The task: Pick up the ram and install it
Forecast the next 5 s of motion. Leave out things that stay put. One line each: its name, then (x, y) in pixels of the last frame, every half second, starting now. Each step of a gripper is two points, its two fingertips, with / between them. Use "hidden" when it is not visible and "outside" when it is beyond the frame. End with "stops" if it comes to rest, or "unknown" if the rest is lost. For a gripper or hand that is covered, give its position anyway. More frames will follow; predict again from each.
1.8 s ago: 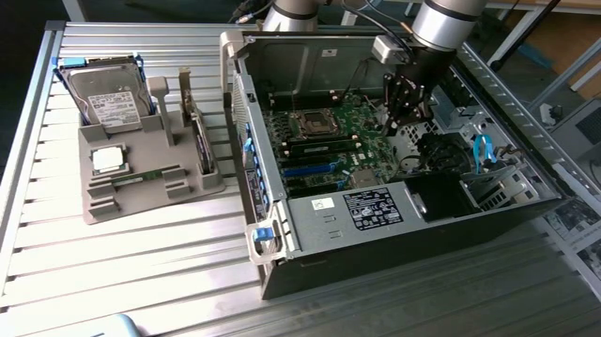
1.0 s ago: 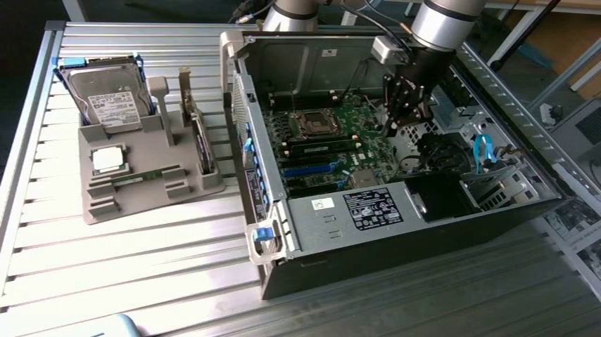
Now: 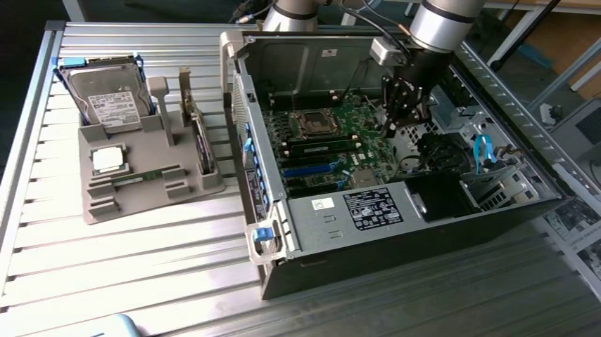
gripper: (386, 136)/(386, 136) (383, 134)/(383, 134) (379, 131)/(380, 131) (378, 131)/(378, 131) (377, 131)/(377, 132) (376, 132)/(376, 132) (375, 132)/(375, 132) (375, 132)/(375, 132) (374, 132)/(374, 132) (372, 133)/(372, 133) (369, 133)/(369, 134)

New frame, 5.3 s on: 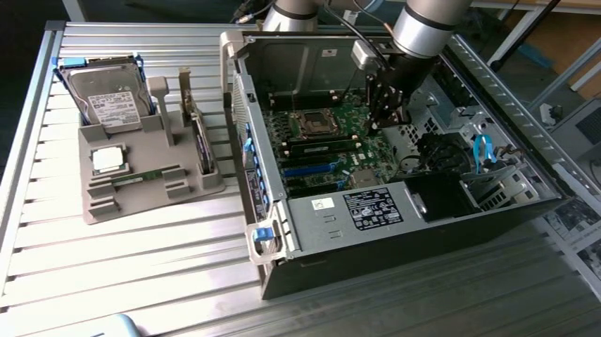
gripper: (368, 134)/(368, 134) (365, 135)/(365, 135) (363, 136)/(363, 136) (361, 137)/(361, 137) (360, 138)/(360, 138) (359, 139)/(359, 139) stops

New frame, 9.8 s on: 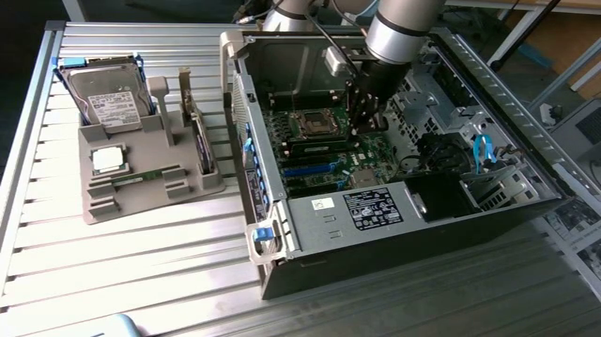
gripper: (348, 140)/(348, 140) (344, 140)/(344, 141) (336, 141)/(336, 141) (329, 142)/(330, 142) (322, 143)/(322, 143) (316, 144)/(316, 144) (310, 144)/(310, 145) (301, 145)/(301, 146) (295, 146)/(295, 146) (291, 147)/(291, 147) (287, 147)/(287, 147)

